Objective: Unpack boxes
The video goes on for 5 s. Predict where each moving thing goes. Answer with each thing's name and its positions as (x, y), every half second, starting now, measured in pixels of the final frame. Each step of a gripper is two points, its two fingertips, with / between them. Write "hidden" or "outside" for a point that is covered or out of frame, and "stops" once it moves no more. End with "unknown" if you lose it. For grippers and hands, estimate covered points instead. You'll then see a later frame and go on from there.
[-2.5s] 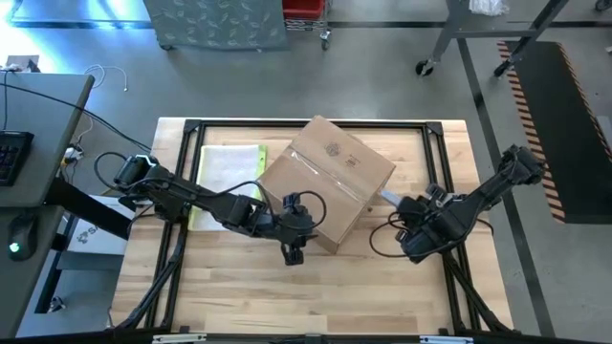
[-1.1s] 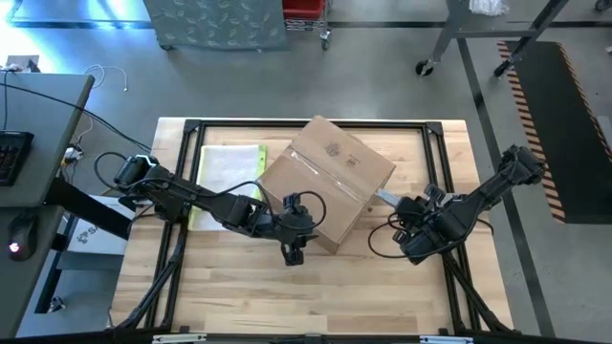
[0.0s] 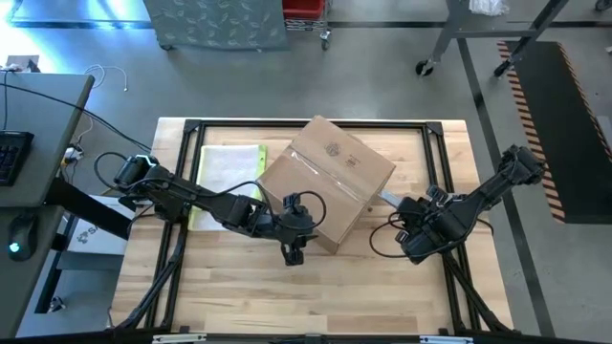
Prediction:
blue-grey utility knife: (394, 201) (394, 200) (393, 200) (397, 206) (408, 220) (409, 226) (397, 216) (393, 209) (389, 204) (388, 200) (388, 199)
robot's left gripper: (317, 226)/(318, 235) (317, 226)/(318, 235) (317, 226)/(318, 235) (317, 226)/(318, 235) (317, 226)/(318, 235) (319, 224)/(319, 233) (319, 223)/(318, 231) (340, 229)/(340, 239) (341, 199)/(341, 199) (327, 210)/(327, 210) (317, 221)/(317, 221)
robot's right gripper: (406, 212)/(410, 206) (405, 211)/(409, 205) (405, 211)/(409, 205) (403, 211)/(408, 205) (414, 223)/(418, 218) (410, 247)/(414, 242) (407, 227)/(411, 221) (400, 219)/(404, 213) (402, 215)/(406, 209) stops

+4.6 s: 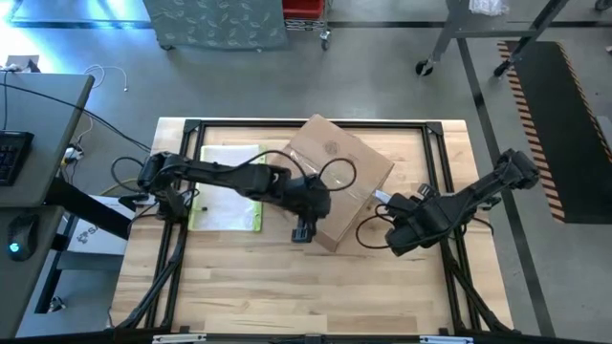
taped cardboard box: (324, 182) (324, 182) (323, 182) (322, 182) (322, 182) (322, 182) (322, 182) (320, 182) (316, 183) (312, 184) (311, 184)
robot's left gripper: (324, 215)/(324, 215) (317, 221)/(317, 221) (317, 221)/(317, 221) (318, 218)/(318, 218) (313, 232)/(313, 232) (318, 232)/(318, 232) (318, 230)/(318, 230) (319, 235)/(319, 235) (322, 235)/(322, 235) (326, 235)/(326, 235) (327, 234)/(327, 234)
robot's right gripper: (400, 213)/(404, 207) (400, 213)/(405, 207) (400, 213)/(404, 207) (398, 211)/(403, 206) (400, 211)/(404, 205) (397, 212)/(400, 206) (399, 209)/(402, 203) (400, 210)/(403, 204) (394, 212)/(397, 205) (391, 207)/(394, 201) (386, 209)/(388, 202)

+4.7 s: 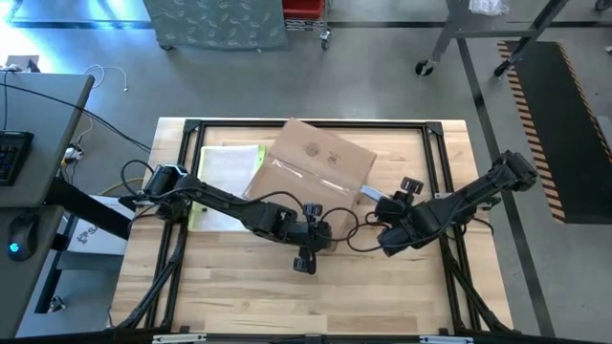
taped cardboard box: (311, 184) (312, 184) (321, 178) (321, 178) (320, 177) stops
blue-grey utility knife: (377, 196) (379, 198) (388, 196) (390, 195) (387, 198) (384, 202) (380, 207) (381, 204) (386, 204) (371, 225) (358, 217)
robot's left gripper: (327, 235)/(327, 235) (327, 235)/(327, 235) (328, 231)/(328, 231) (323, 223)/(323, 223) (323, 223)/(323, 223) (322, 224)/(322, 224) (327, 222)/(327, 222) (328, 220)/(328, 220) (321, 219)/(321, 219) (347, 231)/(348, 236) (357, 208)/(361, 230)
robot's right gripper: (387, 208)/(389, 201) (388, 210)/(390, 203) (397, 207)/(400, 201) (399, 204)/(402, 199) (400, 201)/(403, 195) (395, 203)/(398, 197) (390, 211)/(392, 205) (390, 210)/(393, 203) (391, 211)/(394, 205) (365, 225)/(369, 219) (353, 217)/(358, 211)

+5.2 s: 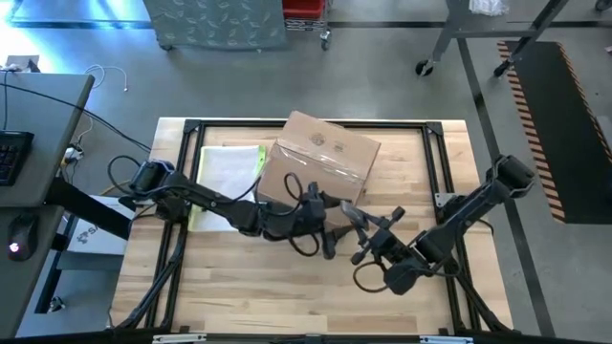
blue-grey utility knife: (353, 214) (355, 207) (346, 206) (331, 205) (324, 202) (321, 200) (321, 199) (322, 198) (321, 199) (322, 206) (323, 211)
robot's left gripper: (353, 202)/(360, 223) (347, 191)/(356, 208) (352, 194)/(356, 203) (340, 196)/(342, 199) (332, 192)/(334, 195) (329, 190)/(330, 193) (328, 192)/(330, 195) (328, 190)/(330, 194) (327, 188)/(329, 192) (331, 200)/(332, 204) (330, 204)/(332, 207)
robot's right gripper: (350, 216)/(355, 210) (351, 208)/(357, 203) (348, 210)/(354, 205) (341, 218)/(351, 206) (340, 219)/(351, 205) (332, 255)/(334, 236) (338, 283)/(334, 264) (339, 284)/(334, 265) (339, 284)/(334, 265) (335, 274)/(331, 256) (331, 275)/(326, 256)

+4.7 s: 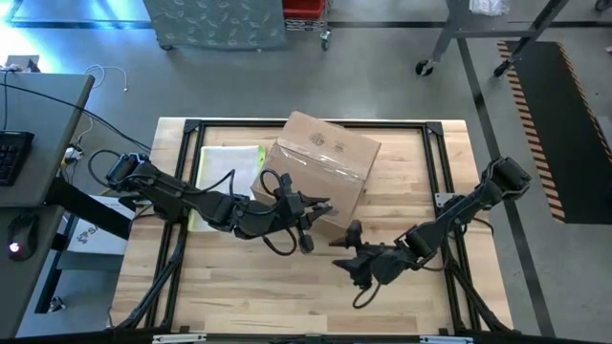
blue-grey utility knife: (323, 210) (323, 211) (326, 214) (332, 219) (338, 224) (340, 228) (337, 215) (325, 212) (318, 217) stops
robot's left gripper: (330, 202)/(332, 205) (330, 203)/(332, 207) (329, 202)/(331, 206) (332, 203)/(333, 207) (339, 216)/(339, 221) (339, 221)/(339, 225) (330, 206)/(333, 217) (317, 203)/(319, 220) (317, 213)/(315, 233) (319, 218)/(318, 231) (317, 220)/(317, 225)
robot's right gripper: (332, 261)/(328, 245) (334, 294)/(326, 275) (346, 315)/(336, 295) (370, 267)/(372, 249) (355, 248)/(356, 231) (346, 244)/(347, 230) (341, 224)/(343, 219) (333, 217)/(334, 213) (323, 224)/(323, 219) stops

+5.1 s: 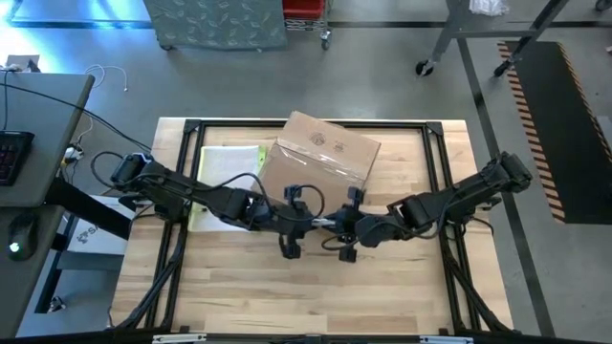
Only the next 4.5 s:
taped cardboard box: (316, 176) (316, 176) (316, 176) (316, 176) (316, 176) (316, 176) (324, 178) (346, 185) (351, 186) (353, 186)
blue-grey utility knife: (318, 222) (323, 230) (327, 239) (334, 223) (341, 206) (346, 183) (339, 152) (332, 146) (329, 155) (329, 169)
robot's left gripper: (318, 220)/(318, 224) (312, 222)/(313, 227) (326, 239)/(325, 244) (331, 236)/(330, 241) (322, 225)/(322, 234) (260, 147)/(263, 151) (285, 181)/(285, 181) (295, 171)/(295, 172) (308, 159)/(307, 175) (312, 170)/(312, 185)
robot's right gripper: (323, 225)/(324, 218) (360, 223)/(365, 207) (349, 250)/(349, 230) (324, 249)/(324, 231) (325, 225)/(326, 220) (335, 186)/(335, 181) (335, 148)/(335, 144) (328, 144)/(327, 140) (321, 155)/(320, 151) (314, 168)/(314, 164)

